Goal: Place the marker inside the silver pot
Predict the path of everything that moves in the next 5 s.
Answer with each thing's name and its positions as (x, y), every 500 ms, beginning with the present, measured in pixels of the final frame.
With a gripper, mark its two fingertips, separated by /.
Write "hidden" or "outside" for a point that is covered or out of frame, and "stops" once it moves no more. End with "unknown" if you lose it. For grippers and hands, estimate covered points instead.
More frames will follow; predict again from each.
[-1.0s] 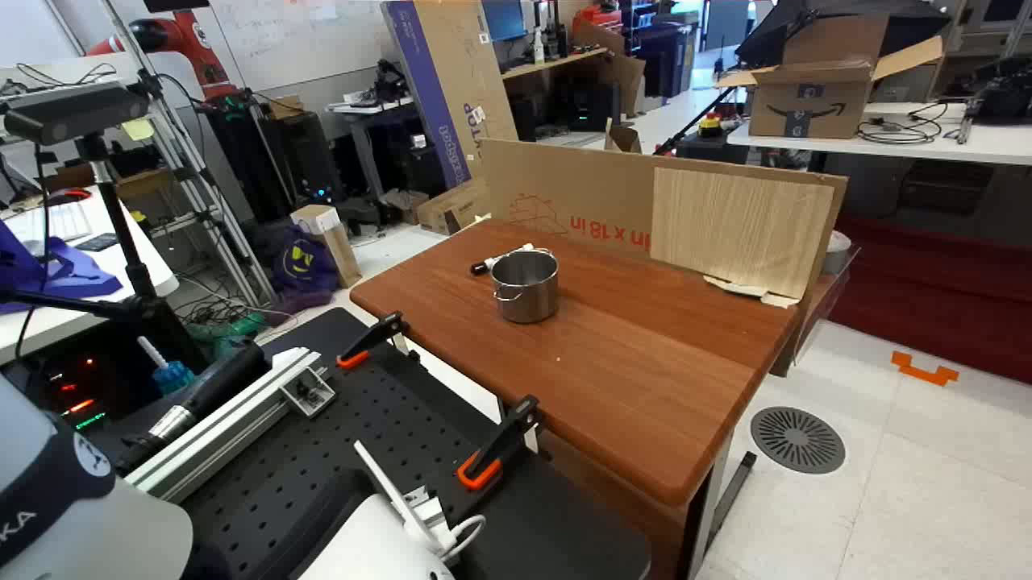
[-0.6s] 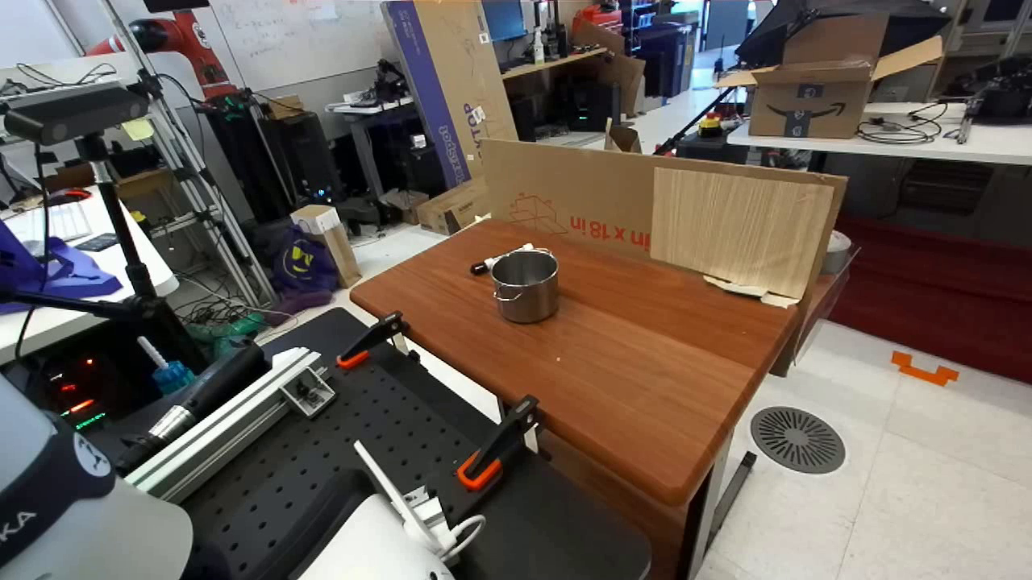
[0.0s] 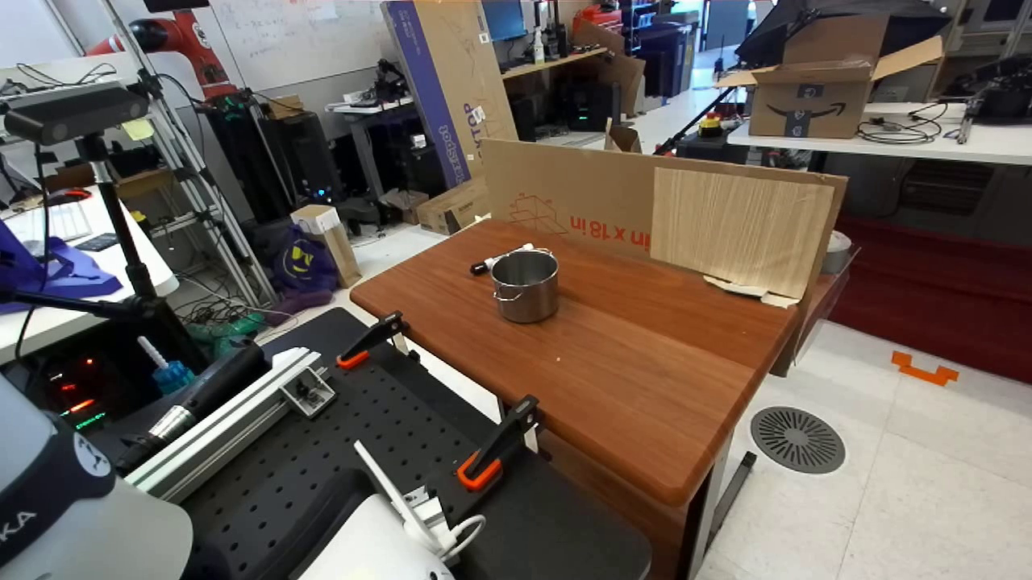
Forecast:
black and white marker: (501, 258) (501, 258) (501, 258) (501, 258) (501, 258) (501, 258) (501, 258) (501, 258) (501, 257) (506, 241) (515, 208)
gripper: outside (390, 5)/outside (445, 57)/(436, 47) (478, 114)/(465, 103) (490, 162)/(475, 146) (500, 207)/(485, 191) (504, 236)/(488, 220) (521, 257)/(505, 241) (522, 259)/(513, 250) (524, 245)/(521, 242) (536, 200)/(533, 198)

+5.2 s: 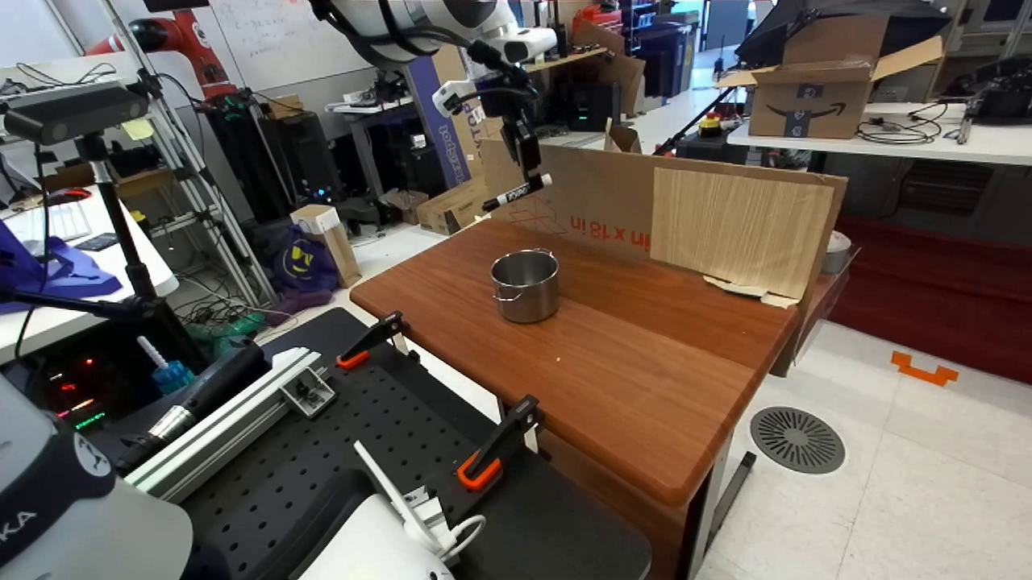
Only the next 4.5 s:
black and white marker: (518, 192) (528, 202) (533, 219) (534, 235) (534, 250) (533, 262) (532, 274) stops
gripper: (538, 188)/(535, 185) (551, 193)/(549, 190) (552, 206)/(552, 203) (557, 226)/(557, 222) (554, 240)/(555, 236) (555, 254)/(556, 251) (556, 258)/(558, 250) (552, 244)/(555, 229) (547, 217)/(548, 202) (547, 218)/(548, 203)

